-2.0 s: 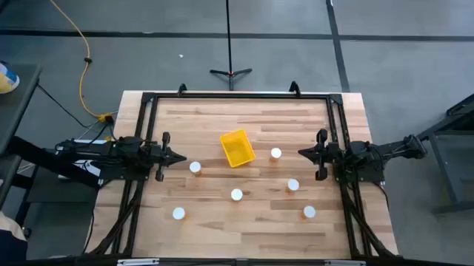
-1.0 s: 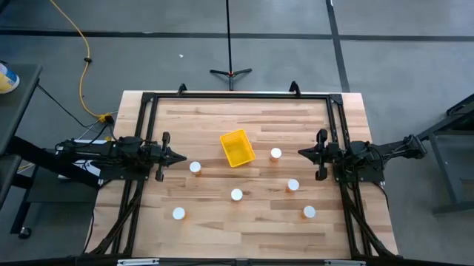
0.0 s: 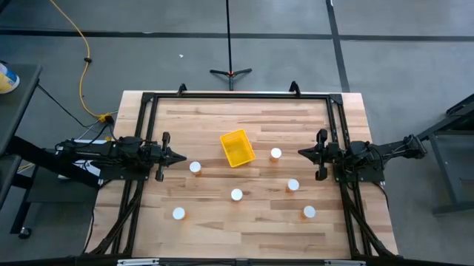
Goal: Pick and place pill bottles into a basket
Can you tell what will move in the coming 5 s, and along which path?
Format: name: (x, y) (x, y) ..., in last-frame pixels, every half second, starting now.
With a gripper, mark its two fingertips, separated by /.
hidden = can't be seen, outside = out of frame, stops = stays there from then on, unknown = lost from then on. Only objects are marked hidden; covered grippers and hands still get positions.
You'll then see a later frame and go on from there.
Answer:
robot's left gripper: (187, 158)/(186, 159) (187, 158)/(186, 159) (187, 158)/(186, 159) (187, 158)/(186, 159) (187, 158)/(186, 159) (187, 158)/(186, 159) (187, 158)/(186, 159) (187, 155)/(187, 157) (184, 142)/(184, 145) (180, 132)/(181, 148) (180, 132)/(180, 147)
robot's right gripper: (298, 152)/(298, 152) (298, 152)/(298, 152) (298, 152)/(298, 152) (298, 152)/(298, 152) (298, 152)/(298, 152) (298, 152)/(298, 152) (298, 152)/(298, 152) (299, 149)/(299, 149) (303, 144)/(303, 144) (296, 147)/(298, 136) (289, 161)/(288, 149)

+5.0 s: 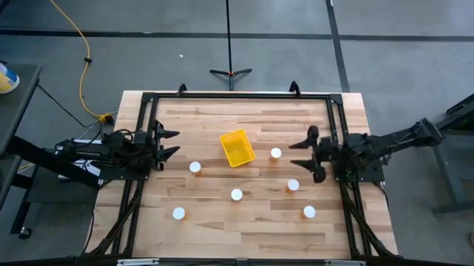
robot's right gripper: (289, 161)/(288, 149) (288, 178)/(287, 167) (290, 183)/(291, 174) (290, 181)/(294, 173) (304, 189)/(307, 180) (306, 193)/(308, 183) (300, 192)/(303, 179) (296, 193)/(297, 180) (290, 192)/(291, 179) stops

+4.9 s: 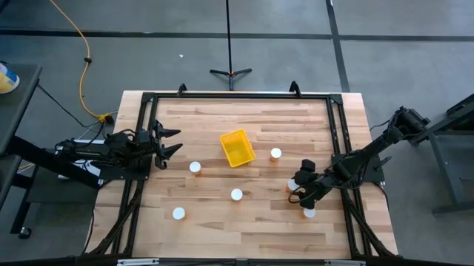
white-capped orange pill bottle: (292, 185) (292, 185) (291, 185) (279, 169) (268, 154) (256, 138) (247, 141) (242, 145) (243, 149) (244, 150) (242, 152)
robot's right gripper: (290, 193)/(291, 180) (291, 191)/(291, 182) (289, 189)/(290, 181) (274, 174)/(277, 166) (265, 156)/(268, 147) (254, 142)/(257, 133) (243, 140)/(246, 132) (242, 149)/(246, 142) (242, 153)/(246, 146) stops

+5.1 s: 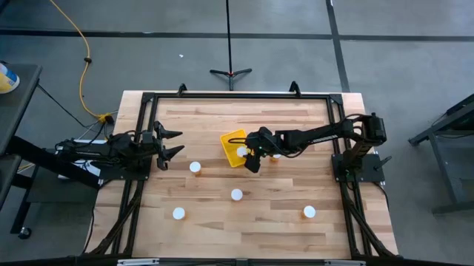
robot's right gripper: (243, 156)/(248, 146) (243, 150)/(248, 139) (259, 157)/(266, 146) (277, 168)/(285, 157) (281, 175)/(289, 165) (278, 175)/(286, 165) (276, 166)/(284, 154) (273, 158)/(282, 147) (271, 155)/(280, 144) (270, 151)/(278, 142) (271, 150)/(278, 142)

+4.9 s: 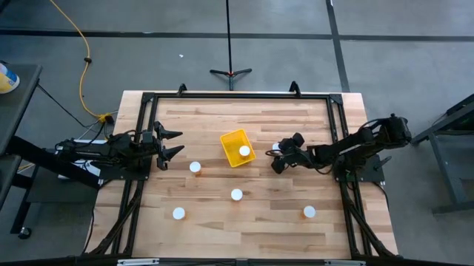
white-capped orange pill bottle: (276, 150) (277, 149) (273, 149) (262, 146) (252, 137) (241, 136) (238, 136) stops
robot's right gripper: (270, 152)/(277, 143) (271, 149)/(277, 143) (269, 149)/(275, 143) (256, 148)/(260, 140) (246, 139)/(250, 131) (236, 139)/(239, 130) (233, 138)/(237, 130) (233, 139)/(236, 131) (234, 140)/(237, 132) (233, 142)/(237, 131) (228, 137)/(233, 124)

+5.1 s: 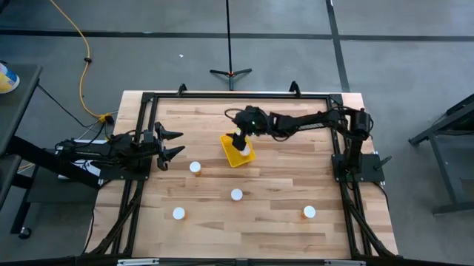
robot's right gripper: (227, 134)/(232, 122) (232, 123)/(237, 109) (269, 130)/(277, 115) (298, 172)/(304, 156) (321, 196)/(328, 182) (320, 217)/(323, 201) (310, 216)/(311, 200) (307, 219)/(308, 203) stops

